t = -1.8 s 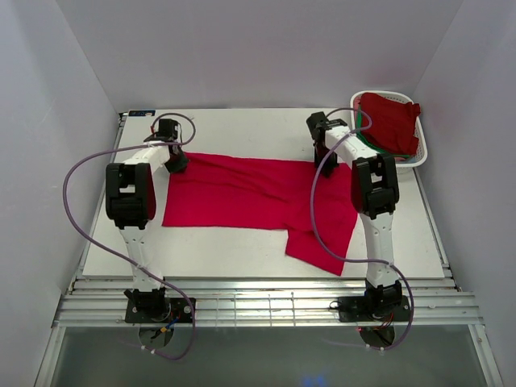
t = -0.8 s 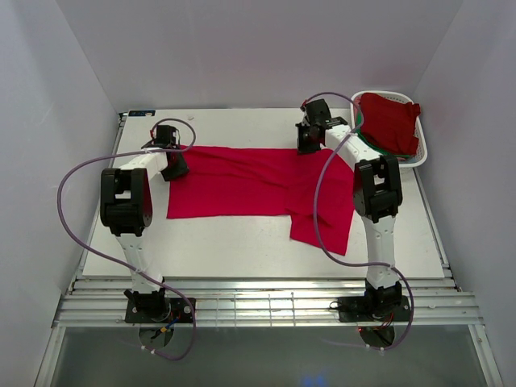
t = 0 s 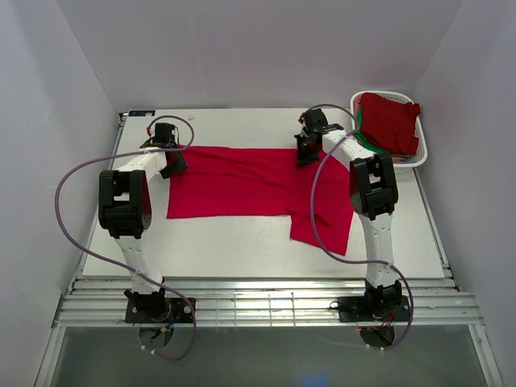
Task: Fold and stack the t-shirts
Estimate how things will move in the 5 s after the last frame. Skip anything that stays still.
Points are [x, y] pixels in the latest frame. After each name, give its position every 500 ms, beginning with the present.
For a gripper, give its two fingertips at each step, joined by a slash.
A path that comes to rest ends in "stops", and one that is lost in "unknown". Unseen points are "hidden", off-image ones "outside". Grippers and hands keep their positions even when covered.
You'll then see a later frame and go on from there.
robot's left gripper: [172, 175]/[182, 170] [176, 172]/[177, 172] [175, 181]/[175, 181] [169, 179]/[169, 179] [169, 191]/[169, 191] [153, 179]/[171, 169] [160, 204]/[180, 194] [162, 230]/[182, 220] [163, 220]/[182, 210] stops
robot's right gripper: [297, 166]/[297, 166] [297, 166]/[297, 166] [297, 166]/[297, 166] [297, 166]/[297, 166] [297, 167]/[297, 167] [310, 169]/[314, 169] [323, 213]/[331, 213] [336, 246]/[345, 246] [339, 256]/[348, 257] [343, 258]/[352, 259] [344, 248]/[353, 249]

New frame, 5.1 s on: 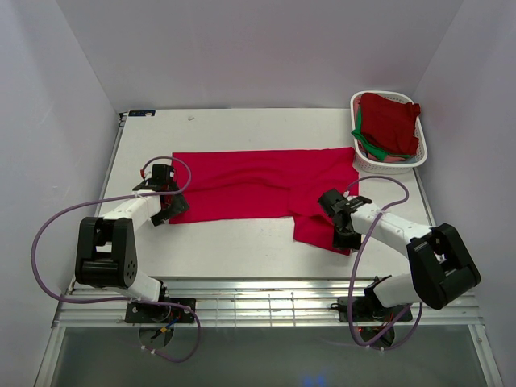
crimson t-shirt: [272, 191] [272, 191] [272, 191] [271, 187] [268, 181] [264, 174] [263, 172] stops
robot's left gripper: [164, 221]/[182, 211] [165, 222]/[180, 214] [171, 218]/[175, 217] [173, 205]/[174, 205] [174, 192]/[175, 191] [173, 178]/[174, 177] [177, 178]/[177, 178] [175, 178]/[175, 178] [173, 177]/[174, 177] [172, 176]/[172, 176] [170, 172]/[171, 172]
robot's right gripper: [344, 248]/[353, 249] [346, 248]/[346, 248] [346, 248]/[346, 248] [345, 228]/[345, 228] [343, 189]/[343, 189] [343, 169]/[343, 169] [346, 159]/[346, 159] [350, 156]/[350, 156] stops

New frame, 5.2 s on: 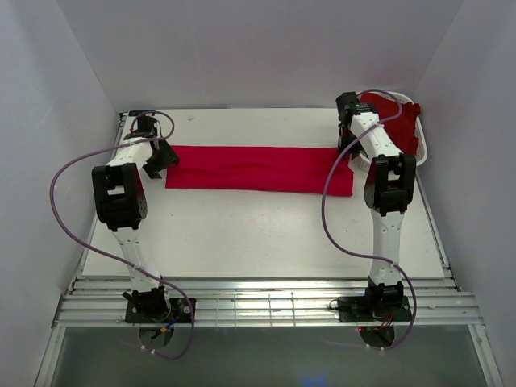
crimson t-shirt: [261, 169] [261, 169] [261, 169] [261, 169] [262, 172] [262, 184] [257, 202] [257, 208] [261, 210] stops
robot's left gripper: [160, 176]/[175, 166] [154, 151]/[171, 139] [196, 177]/[196, 177] [190, 174]/[190, 174] [188, 182]/[188, 182] [207, 214]/[207, 214] [221, 260]/[221, 260] [239, 276]/[239, 276] [268, 266]/[268, 266] [252, 252]/[252, 252] [242, 261]/[242, 261]
robot's right gripper: [348, 158]/[353, 159] [349, 136]/[359, 137] [338, 182]/[338, 182] [341, 196]/[341, 196] [343, 185]/[343, 185] [342, 177]/[342, 177] [332, 162]/[332, 162] [303, 145]/[303, 145] [297, 129]/[297, 129] [294, 124]/[294, 124] [296, 170]/[296, 170]

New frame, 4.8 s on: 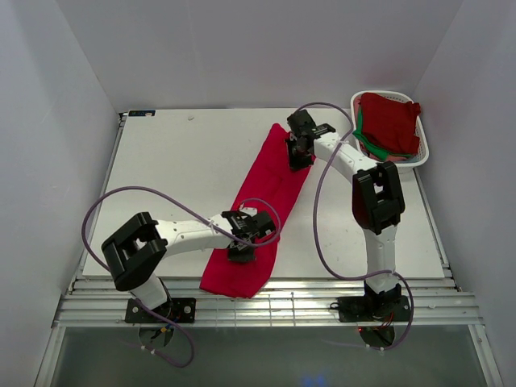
robot's left gripper: [242, 261]/[242, 261] [243, 262]/[243, 262] [258, 258]/[258, 258] [270, 252]/[270, 252] [252, 212]/[267, 212] [223, 248]/[246, 246] [229, 261]/[249, 258] [237, 265]/[256, 261] [243, 271]/[262, 266] [244, 279]/[251, 277] [239, 286]/[239, 286]
robot's right gripper: [293, 170]/[293, 170] [296, 178]/[296, 178] [289, 165]/[289, 165] [281, 157]/[281, 157] [296, 128]/[303, 127] [307, 214]/[318, 212] [304, 249]/[317, 248] [294, 259]/[307, 259] [289, 265]/[301, 265] [292, 267]/[296, 267] [291, 281]/[292, 281]

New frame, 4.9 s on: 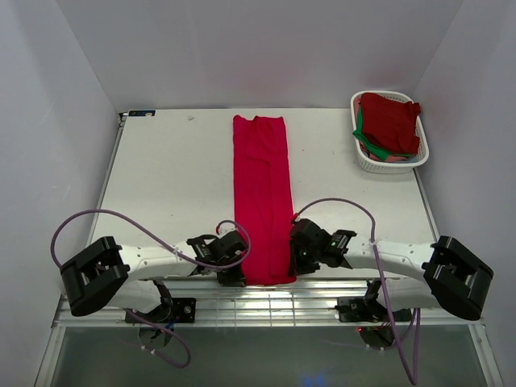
crimson t-shirt: [264, 203] [264, 198] [265, 192] [265, 183] [265, 177] [265, 175] [265, 173] [265, 176] [265, 185] [265, 193] [262, 199]
robot's left gripper: [244, 284]/[244, 284] [243, 267]/[243, 267] [240, 248]/[240, 248] [240, 208]/[240, 208] [243, 189]/[243, 189] [234, 180]/[245, 179] [239, 143]/[242, 142] [260, 200]/[260, 200] [260, 213]/[260, 213] [265, 229]/[265, 229] [256, 239]/[256, 239]
robot's right gripper: [290, 273]/[290, 273] [290, 271]/[290, 271] [286, 240]/[286, 240] [290, 207]/[290, 207] [288, 183]/[288, 183] [283, 174]/[293, 171] [290, 135]/[291, 135] [277, 183]/[277, 183] [269, 195]/[269, 195] [266, 192]/[266, 192] [267, 171]/[268, 171]

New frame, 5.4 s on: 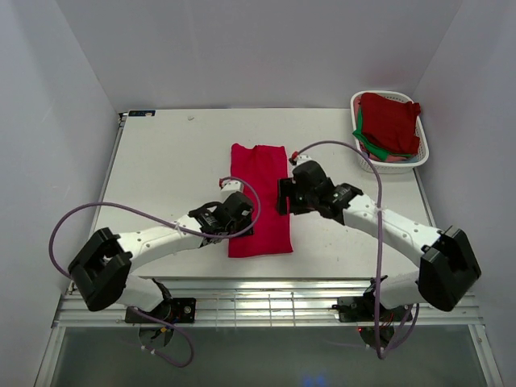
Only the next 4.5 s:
crimson t-shirt: [260, 202] [260, 202] [260, 202] [260, 203] [260, 211] [260, 221] [260, 208] [260, 201] [260, 195] [263, 176]
robot's left gripper: [238, 229]/[252, 228] [214, 253]/[236, 249] [222, 253]/[242, 247] [232, 248]/[243, 244] [235, 256]/[235, 256] [229, 262]/[229, 262] [235, 228]/[235, 228] [235, 201]/[235, 201] [239, 181]/[239, 181] [244, 162]/[244, 162]
robot's right gripper: [277, 207]/[295, 204] [285, 248]/[304, 247] [278, 246]/[296, 246] [281, 247]/[289, 247] [284, 258]/[284, 258] [286, 267]/[286, 267] [278, 226]/[279, 226] [291, 200]/[291, 200] [291, 189]/[291, 189] [292, 169]/[292, 169]

